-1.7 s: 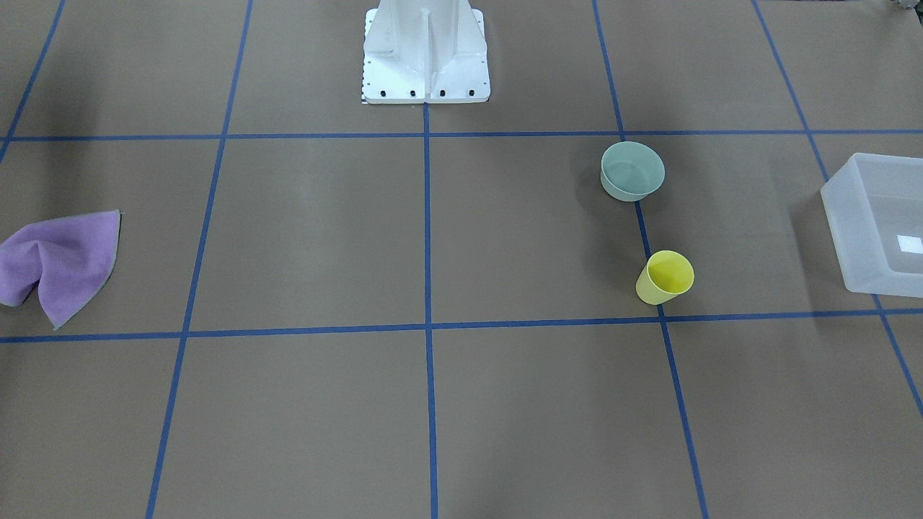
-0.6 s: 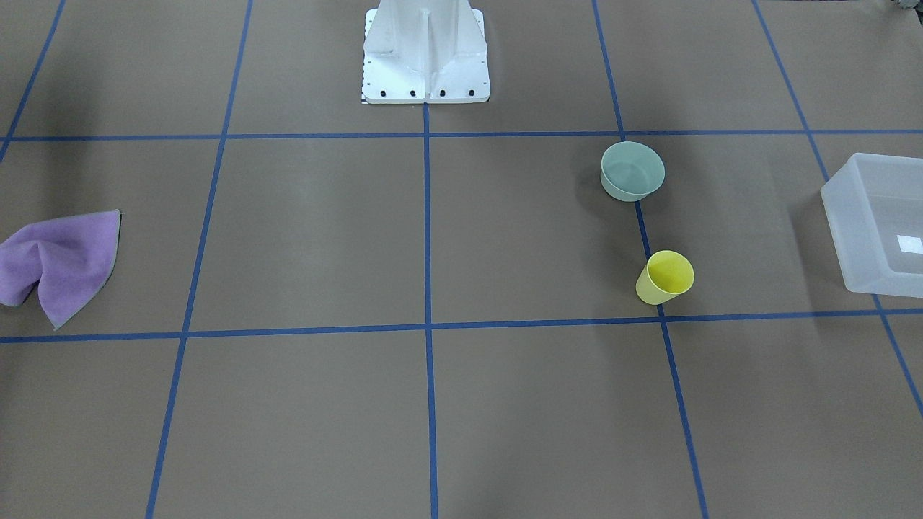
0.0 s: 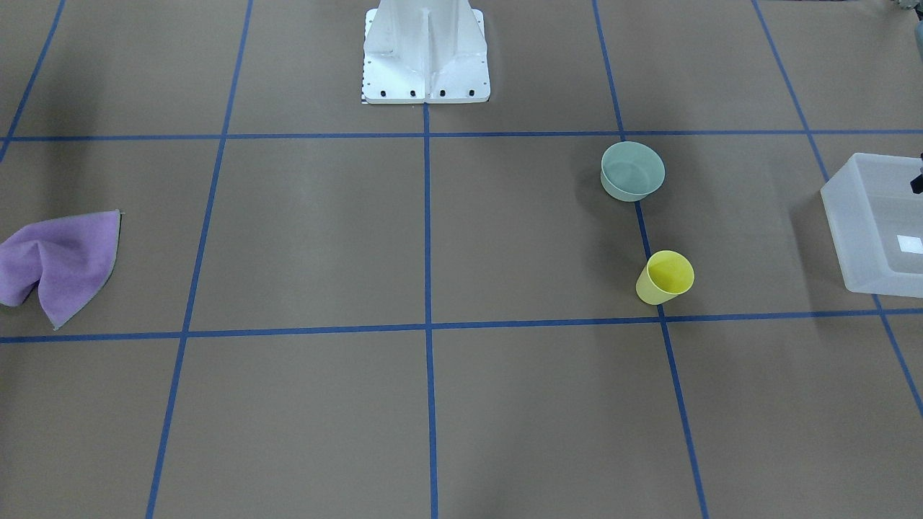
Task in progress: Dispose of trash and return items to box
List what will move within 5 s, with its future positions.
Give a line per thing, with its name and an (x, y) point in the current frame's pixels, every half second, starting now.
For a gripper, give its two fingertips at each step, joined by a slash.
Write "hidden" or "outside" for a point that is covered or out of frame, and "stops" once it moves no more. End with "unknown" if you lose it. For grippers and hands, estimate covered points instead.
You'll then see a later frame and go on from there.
pale green bowl: (632, 172) (632, 172) (632, 172) (632, 172) (632, 172) (632, 172) (674, 171) (722, 171) (774, 173) (908, 212) (921, 222)
robot's left gripper: outside/(915, 191) (892, 214)/(838, 202) (777, 185)/(727, 176) (711, 167)/(664, 161) (681, 174)/(638, 170) (670, 178)/(632, 174) (653, 180)/(639, 179) (667, 171)/(665, 170) (806, 180)/(805, 180) outside outside

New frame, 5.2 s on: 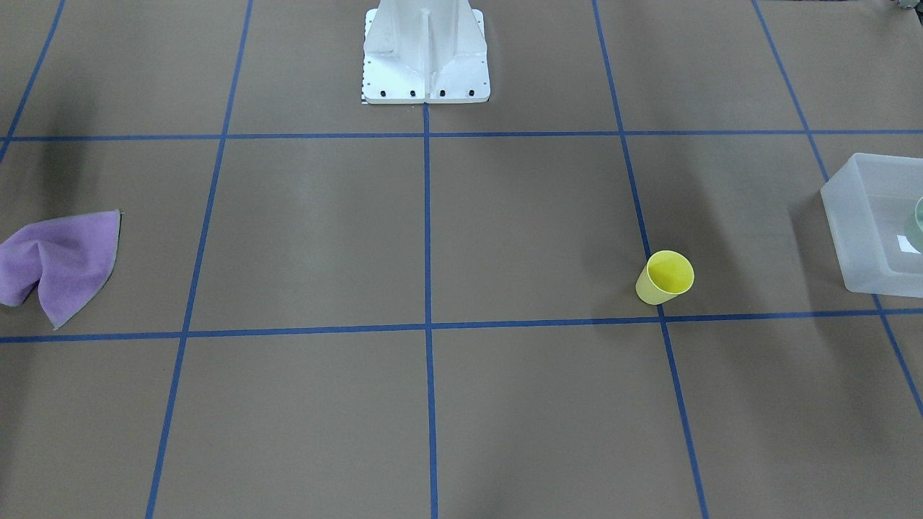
pale green bowl: (922, 226) (922, 226) (922, 226) (921, 232) (918, 240) (915, 249) stops
purple cloth: (59, 262) (59, 262) (59, 262) (54, 261) (44, 257) (33, 254) hidden hidden hidden hidden hidden
robot's left gripper: outside outside outside outside outside outside/(892, 229) (838, 239)/(788, 238) (787, 251)/(737, 253) (750, 260)/(701, 263) (714, 277)/(670, 280) (697, 280)/(672, 282)
robot's right gripper: outside (27, 250)/outside (47, 254)/outside (68, 253)/(11, 260) (60, 256)/(28, 259) (10, 247)/(8, 247) outside outside outside outside outside

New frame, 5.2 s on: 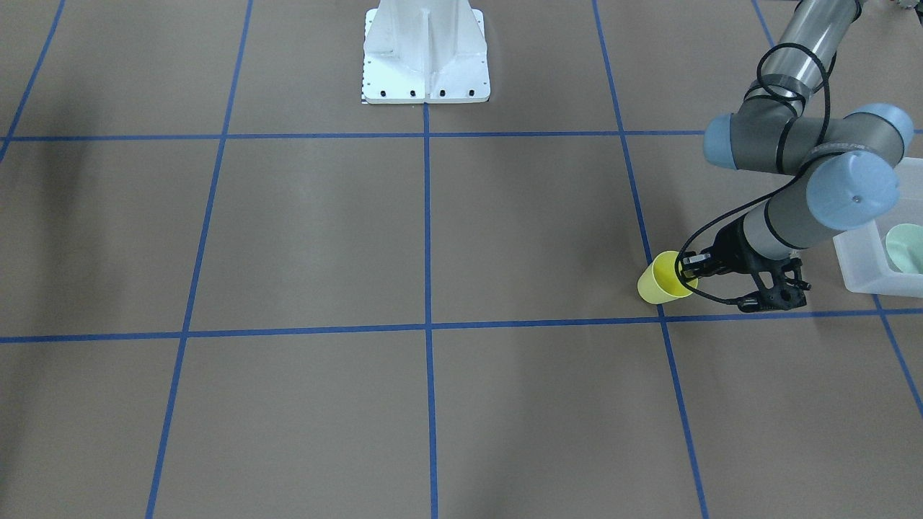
robot's left gripper: (686, 278)/(685, 278) (801, 273)/(800, 273) outside outside outside outside outside outside outside outside outside
robot's right gripper: outside outside outside (24, 185)/outside (31, 184)/outside (33, 184)/outside (33, 185)/outside (35, 185)/outside (34, 184)/outside outside outside

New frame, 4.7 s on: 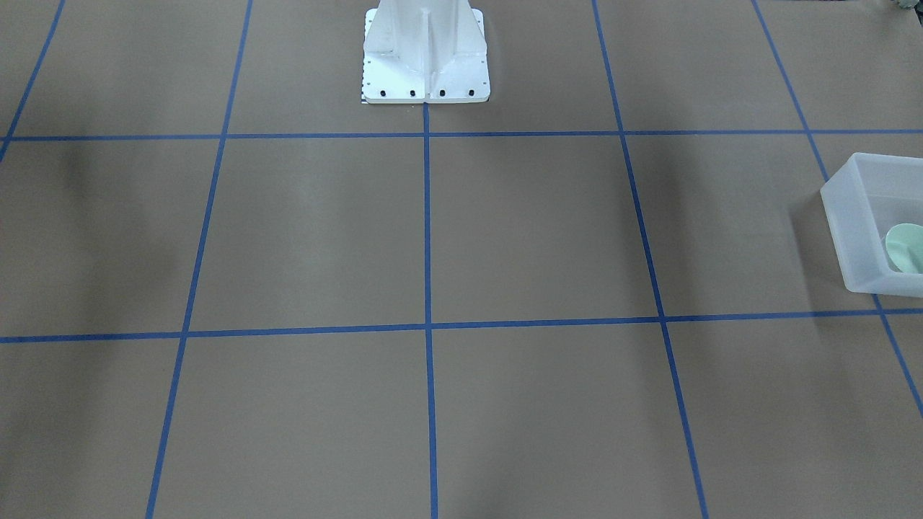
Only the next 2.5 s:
robot's left gripper: outside outside outside outside outside/(922, 172) outside/(921, 170)

